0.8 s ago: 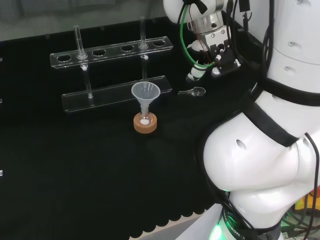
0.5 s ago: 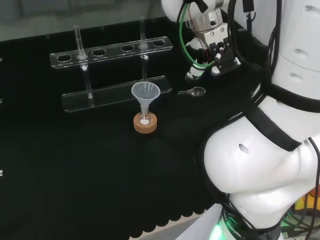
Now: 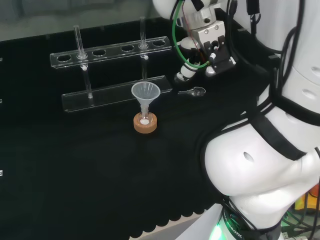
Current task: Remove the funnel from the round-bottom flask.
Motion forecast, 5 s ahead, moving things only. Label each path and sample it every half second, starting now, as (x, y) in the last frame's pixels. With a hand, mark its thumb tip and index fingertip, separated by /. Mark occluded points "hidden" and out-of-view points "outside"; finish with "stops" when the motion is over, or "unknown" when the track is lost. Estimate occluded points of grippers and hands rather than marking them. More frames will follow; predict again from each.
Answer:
white five-fingered robot hand: (178, 79)/(175, 49) (157, 88)/(153, 58) (142, 96)/(136, 65) (139, 101)/(131, 72) (139, 106)/(130, 76) (137, 98)/(130, 65) (134, 98)/(127, 65) (131, 100)/(122, 67) (130, 102)/(120, 69) (133, 103)/(123, 70) (139, 106)/(129, 75)

